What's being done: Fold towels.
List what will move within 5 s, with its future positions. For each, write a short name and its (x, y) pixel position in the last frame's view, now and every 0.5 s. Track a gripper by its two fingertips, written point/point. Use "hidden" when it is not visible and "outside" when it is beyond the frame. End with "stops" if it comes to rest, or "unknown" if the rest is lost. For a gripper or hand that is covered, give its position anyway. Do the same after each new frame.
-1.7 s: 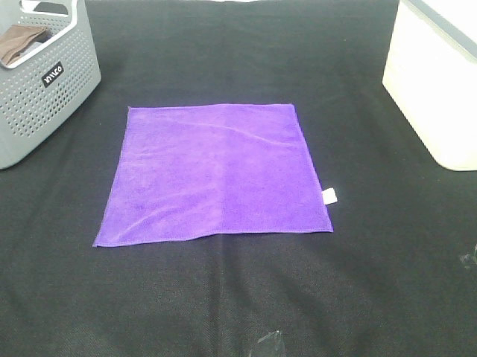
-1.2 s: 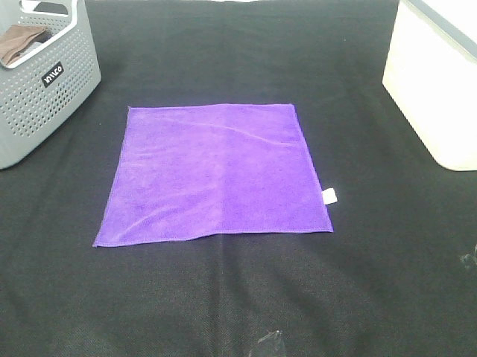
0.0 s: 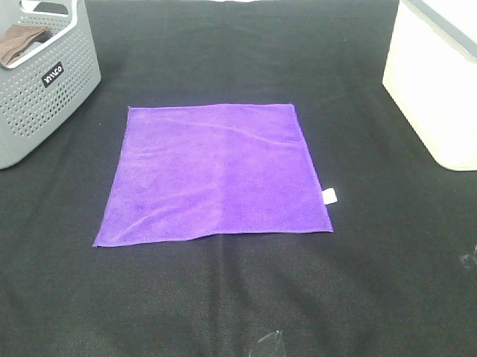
left gripper: outside outside outside outside (36, 179)/(0, 199) (69, 175)/(21, 198) (94, 186)/(45, 209) (102, 194)/(57, 216) (129, 200)/(85, 219) (154, 216)/(124, 222) (147, 230)/(137, 226)
right gripper: outside outside outside outside (357, 136)/(406, 158) (356, 139)/(401, 164) (346, 167)/(384, 191) (336, 187)/(368, 210) (315, 189)/(345, 211) (293, 204)/(316, 212) (296, 218)/(303, 216)

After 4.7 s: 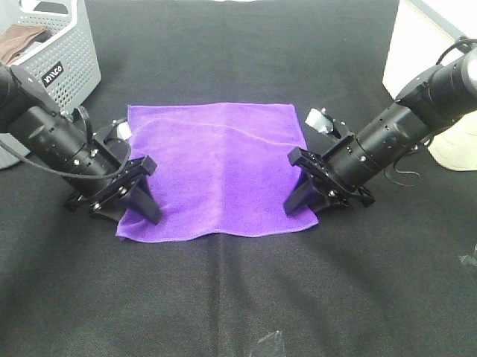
purple towel: (217, 172) (217, 173) (215, 175) (214, 167) (214, 151) (214, 149) (214, 150) (215, 150) (220, 150) (225, 150) (194, 149)
left gripper: (158, 222)/(138, 222) (141, 227)/(131, 225) (126, 222)/(117, 221) (132, 194)/(124, 193) (150, 149)/(144, 148) (158, 141)/(137, 138) (152, 142)/(109, 145) (143, 142)/(108, 155) (153, 151)/(129, 158) (163, 160)/(151, 161) (127, 146)/(119, 146)
right gripper: (287, 212)/(305, 211) (299, 214)/(306, 212) (305, 206)/(312, 205) (301, 176)/(307, 175) (290, 132)/(297, 132) (284, 127)/(299, 130) (286, 124)/(319, 132) (297, 117)/(333, 125) (297, 117)/(334, 125) (297, 116)/(335, 125) (303, 93)/(343, 103)

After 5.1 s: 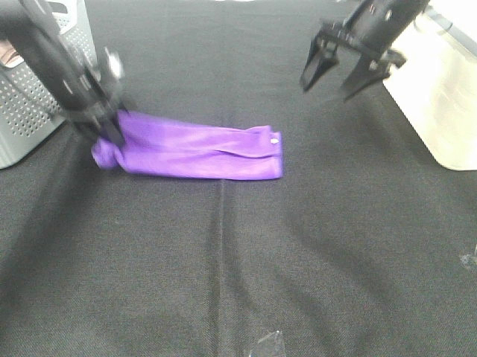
purple towel: (190, 149) (205, 149) (230, 152) (232, 149) (232, 149) (234, 149) (241, 149) stops
left gripper: (122, 144)/(114, 144) (159, 126)/(152, 125) (229, 138)/(223, 137) (311, 117)/(276, 124) (293, 127)/(259, 136) (286, 135)/(255, 147) (310, 128)/(277, 143) (265, 78)/(225, 86) (200, 39)/(153, 31) outside outside
right gripper: (303, 90)/(344, 100) (310, 66)/(350, 75) (313, 46)/(355, 57) (314, 37)/(358, 50) (315, 36)/(358, 49) (315, 36)/(358, 49) (318, 31)/(360, 43) (337, 0)/(377, 5) outside outside outside

